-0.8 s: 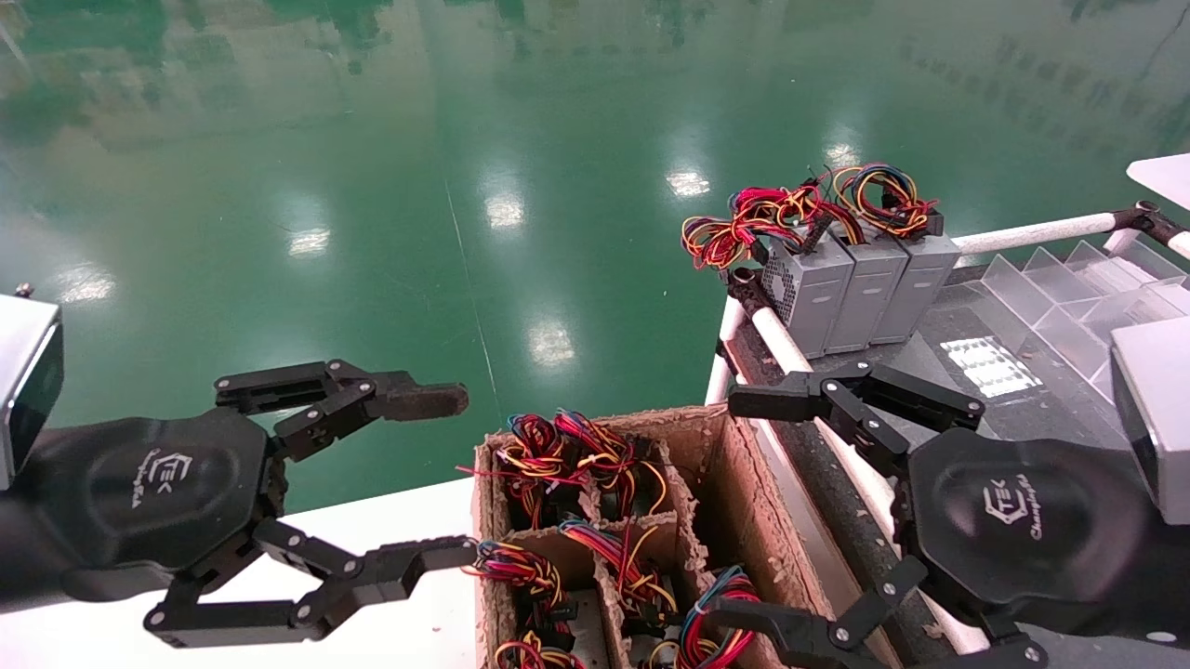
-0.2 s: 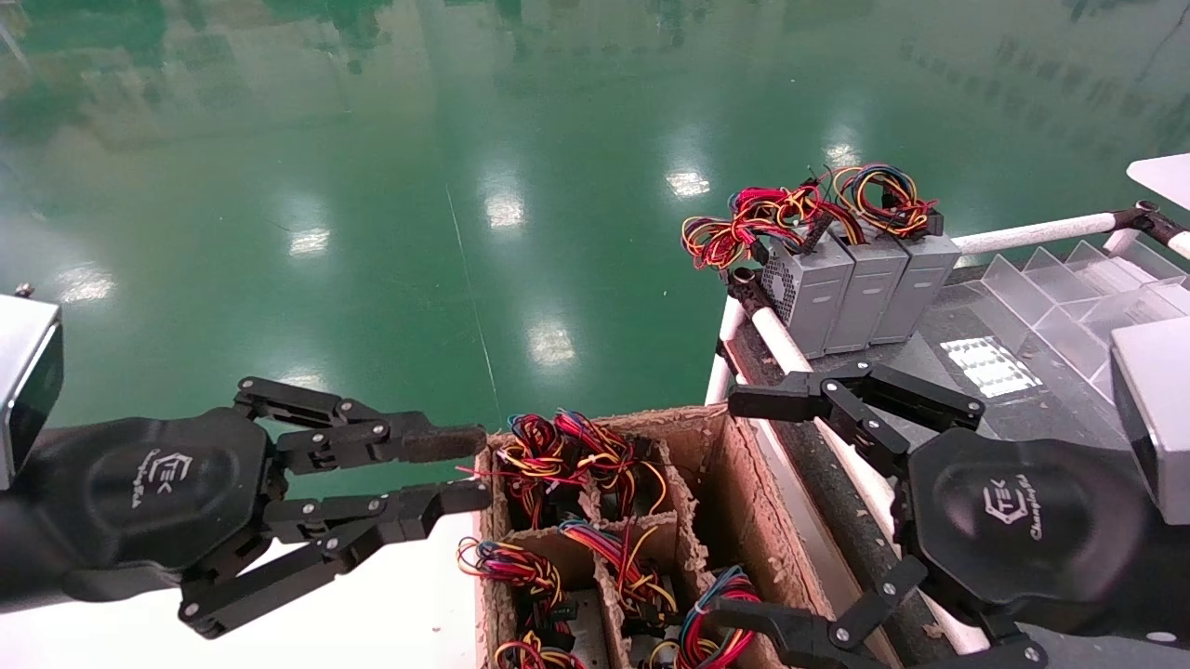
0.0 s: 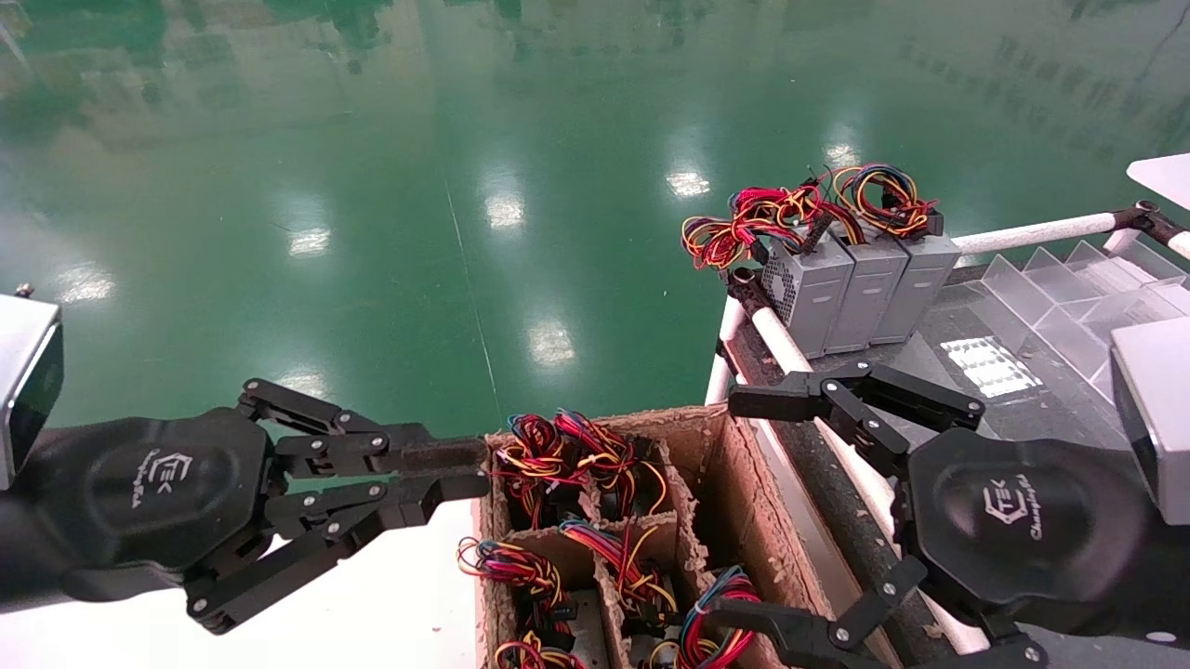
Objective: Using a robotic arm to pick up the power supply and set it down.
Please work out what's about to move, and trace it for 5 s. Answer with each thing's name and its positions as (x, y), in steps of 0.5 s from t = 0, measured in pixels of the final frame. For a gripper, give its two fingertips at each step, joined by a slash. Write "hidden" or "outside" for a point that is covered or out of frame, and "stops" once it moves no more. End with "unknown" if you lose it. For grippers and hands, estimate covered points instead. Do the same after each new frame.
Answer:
grey power supply with coloured cables: hidden hidden hidden hidden hidden hidden hidden hidden hidden (588, 654) (718, 544)
robot's left gripper: (489, 487)/(486, 445) (489, 471)/(488, 459) (489, 486)/(486, 446) (479, 531)/(472, 410) (461, 570)/(453, 385) (455, 580)/(448, 379) stops
robot's right gripper: (753, 615)/(757, 450) (753, 614)/(757, 451) (742, 634)/(749, 491) outside outside outside outside outside outside outside (848, 467)/(847, 447)

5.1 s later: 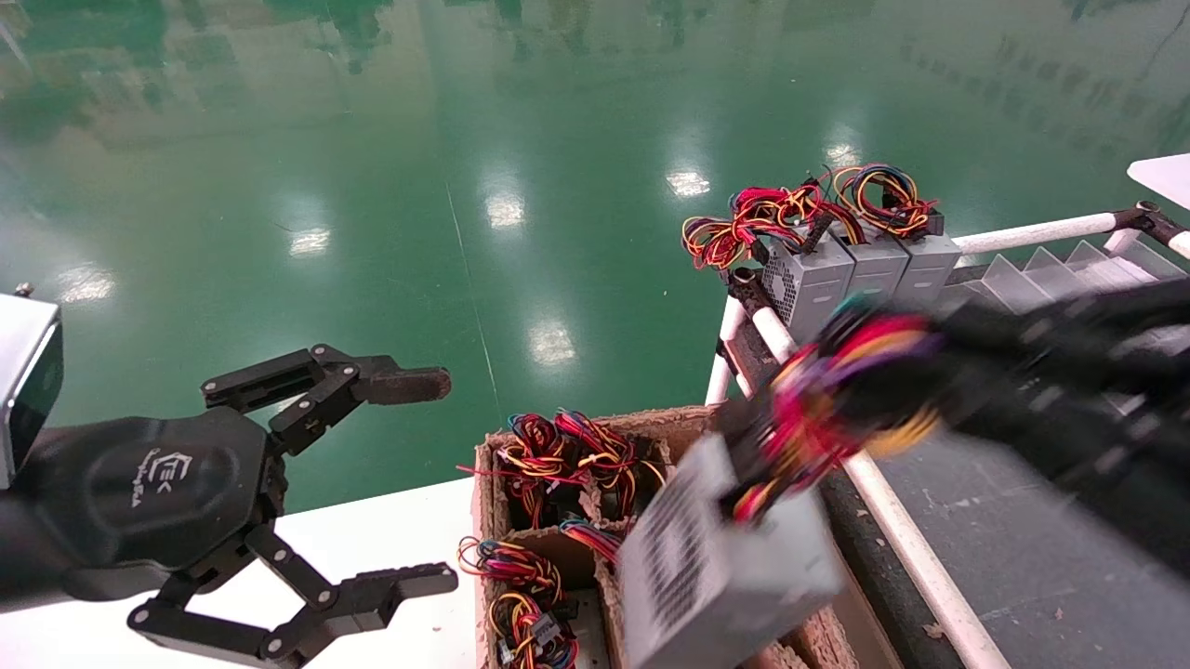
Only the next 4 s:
grey power supply with coloured cables: (751, 517) (963, 393) (1024, 430) (949, 406) (884, 368) (838, 319) (828, 311) stops
robot's right gripper: (906, 406)/(907, 387) (1112, 253)/(1118, 242) (1121, 306)/(1128, 297) (1001, 299)/(1007, 291) (908, 252)/(913, 245) (860, 211)/(866, 204) (843, 201)/(848, 194) (849, 195)/(862, 178) (844, 171)/(878, 127)

